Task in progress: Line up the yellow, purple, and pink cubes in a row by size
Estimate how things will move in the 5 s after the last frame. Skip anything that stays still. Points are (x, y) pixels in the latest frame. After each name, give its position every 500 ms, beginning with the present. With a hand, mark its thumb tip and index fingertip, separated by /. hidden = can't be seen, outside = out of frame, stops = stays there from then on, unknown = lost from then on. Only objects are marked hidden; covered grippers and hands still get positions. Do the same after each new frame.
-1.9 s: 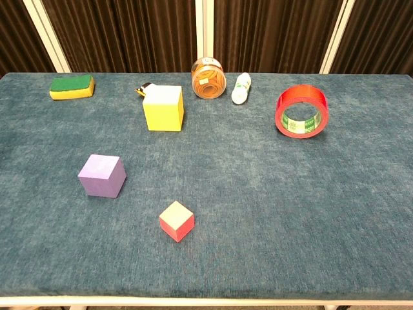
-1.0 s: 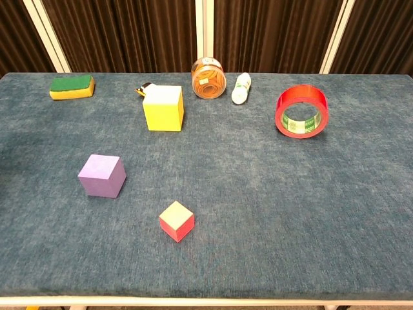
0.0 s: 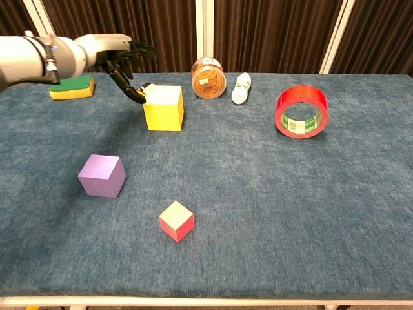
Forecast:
yellow cube: (164, 108) (164, 108) (170, 107) (179, 113) (189, 125) (194, 132) stops
purple cube: (103, 176) (103, 176) (103, 176) (103, 176) (103, 176) (103, 176) (103, 176) (103, 176) (103, 176) (103, 175) (150, 167)
left robot hand: (143, 101)/(157, 54) (156, 117)/(171, 76) (170, 118)/(179, 82) (183, 123)/(187, 87) (189, 131)/(200, 87) (165, 130)/(198, 79) (105, 146)/(162, 104) (67, 173)/(130, 144) (71, 183)/(127, 162) (78, 182)/(121, 166) (126, 174)/(168, 157)

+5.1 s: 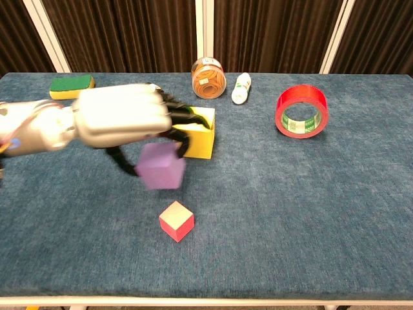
purple cube: (161, 165) (194, 159) (189, 158) (189, 159) (190, 159) (191, 158) (191, 158) (191, 156) (190, 149) stops
left robot hand: (137, 172)/(180, 154) (177, 165)/(212, 150) (175, 164)/(206, 151) (174, 164)/(205, 151) (174, 163)/(212, 146) (179, 163)/(231, 136) (199, 169)/(257, 127) (196, 167)/(252, 131) (194, 160)/(250, 125) (151, 128)/(195, 70) (33, 94)/(54, 26)

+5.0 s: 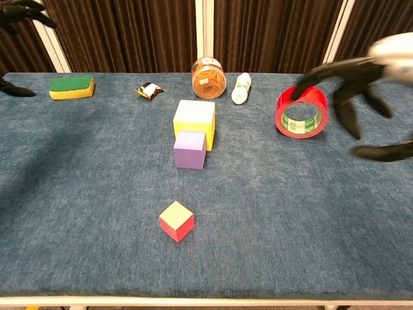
pink cube: (177, 221) (177, 221) (177, 221) (177, 221) (172, 218) (183, 178) (185, 168) (185, 164) (183, 169) (184, 172) (184, 172)
left robot hand: (33, 94)/(54, 26) (12, 99)/(29, 29) (5, 104)/(21, 36) (1, 110)/(15, 43) (0, 112)/(11, 45) (0, 115)/(6, 47) (0, 117)/(6, 49) outside outside outside outside
right robot hand: (352, 152)/(294, 98) (239, 208)/(185, 187) (206, 218)/(159, 202) (195, 226)/(147, 211) (185, 223)/(157, 216) (194, 182)/(169, 174) (196, 172)/(172, 167) (196, 168)/(172, 164) (194, 164)/(156, 156) (194, 157)/(141, 141) (198, 171)/(129, 141)

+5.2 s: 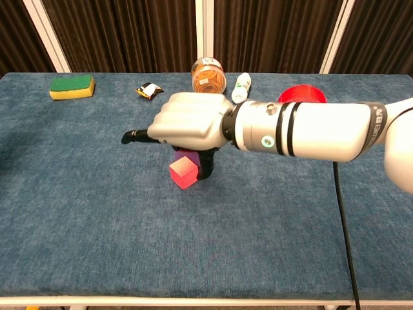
right robot hand: (199, 177)/(124, 141) (189, 179)/(115, 147) (176, 177)/(101, 143) (166, 169)/(117, 153) (158, 156)/(149, 166) (169, 153)/(166, 164) (177, 151)/(177, 161) (188, 156)/(151, 144) (201, 167)/(131, 130) (195, 174)/(125, 134) (193, 177)/(122, 141)

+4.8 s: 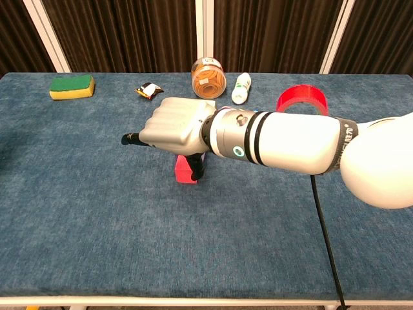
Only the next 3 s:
right robot hand: (194, 178)/(124, 141) (191, 175)/(120, 140) (189, 174)/(118, 140) (185, 174)/(114, 142) (197, 163)/(127, 125) (250, 124)/(189, 65) outside

